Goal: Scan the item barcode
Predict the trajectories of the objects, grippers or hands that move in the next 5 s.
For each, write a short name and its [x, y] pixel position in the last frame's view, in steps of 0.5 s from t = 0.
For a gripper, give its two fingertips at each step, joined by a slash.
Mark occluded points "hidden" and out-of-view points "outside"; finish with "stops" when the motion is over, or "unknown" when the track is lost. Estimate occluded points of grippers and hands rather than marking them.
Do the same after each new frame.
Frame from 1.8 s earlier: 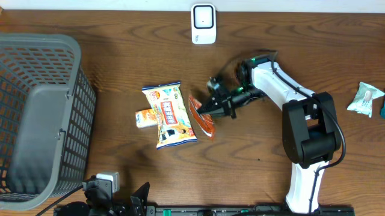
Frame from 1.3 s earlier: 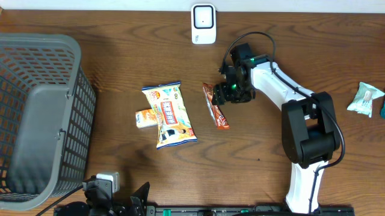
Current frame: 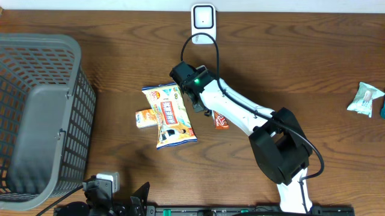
red snack bar: [216, 106] [216, 106] [215, 107] [212, 111] [202, 122] [198, 117] [196, 115] [201, 127] [207, 140] [209, 143] [211, 146]
robot's right gripper: [208, 99]/[216, 96] [207, 102]/[213, 99] [209, 107]/[214, 105] [209, 112]/[209, 112] [198, 122]/[198, 122] [193, 115]/[193, 115] [190, 110]/[190, 110] [197, 126]/[197, 126] [203, 139]/[203, 139] [205, 142]/[205, 142] [206, 144]/[206, 144]

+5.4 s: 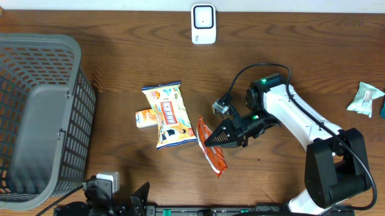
red snack bar: [211, 146] [210, 142] [208, 130] [205, 116] [202, 101] [202, 56] [203, 4] hidden hidden hidden [354, 72]
robot's right gripper: [206, 144]/[206, 144] [205, 140]/[205, 140] [205, 138]/[205, 138] [202, 131]/[202, 131] [197, 110]/[197, 110] [206, 57]/[206, 57] [200, 6]/[200, 6] [205, 6]/[205, 6] [280, 23]/[280, 23] [359, 57]/[360, 57] [356, 60]/outside

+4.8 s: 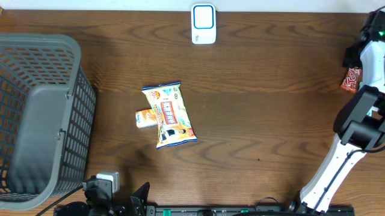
yellow snack bag: [170, 115] [170, 115] [170, 115] [170, 115] [170, 115] [170, 115] [171, 115] [173, 114] [176, 114] stops
robot's right gripper: [356, 63]/outside [324, 17]/[357, 22] [201, 44]/[226, 40] [151, 109]/[176, 96] [153, 114]/[178, 104] [156, 111]/[180, 103] [157, 111]/[182, 102] [160, 110]/[183, 103] [166, 115]/[188, 110] [170, 114]/[183, 111] [177, 110]/[177, 110]

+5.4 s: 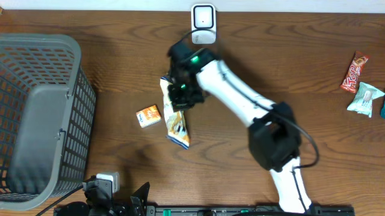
yellow snack bag: [175, 112] [171, 115] [169, 118] [170, 118] [175, 117] [201, 115] [210, 100] [209, 97] [206, 97] stops
robot's right gripper: [176, 110]/[176, 110] [180, 107]/[186, 105] [151, 110]/[178, 99] [161, 116]/[178, 112] [173, 116]/[173, 116] [196, 114]/[196, 114] [204, 98]/[204, 98] [201, 95]/[201, 95] [200, 98]/[200, 98] stops

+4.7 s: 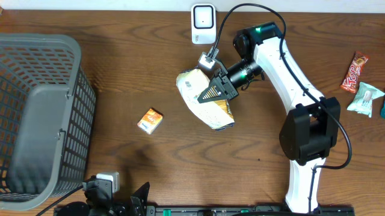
yellow snack bag: [205, 99] [206, 100] [206, 97] [212, 86] [235, 60] [235, 43] [235, 26] [237, 25] [278, 38] [334, 61] [344, 66]
robot's right gripper: [199, 99]/[199, 99] [199, 100]/[199, 100] [200, 99]/[200, 99] [209, 82]/[209, 82] [237, 53]/[237, 53] [246, 29]/[246, 29] [238, 18]/[238, 18] [226, 22]/[226, 22] [292, 34]/[292, 34] [341, 62]/[343, 62] [329, 15]/[361, 24]

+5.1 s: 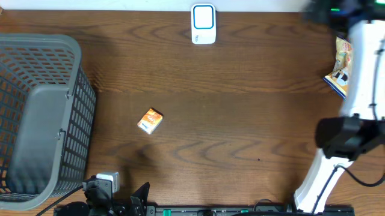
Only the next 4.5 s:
small orange and white pack: [150, 121] [150, 121] [150, 121] [150, 121] [159, 119] [175, 116] [190, 113] [200, 97] [206, 49] hidden
robot's right gripper: [299, 11]/[329, 20] [185, 87]/[208, 92] [153, 112]/[167, 116] [144, 117]/[159, 121] [152, 129]/[152, 129] [177, 120]/[177, 120] [195, 116]/[195, 116] [203, 97]/[203, 97] [214, 34]/[214, 34] [216, 15]/[216, 15]

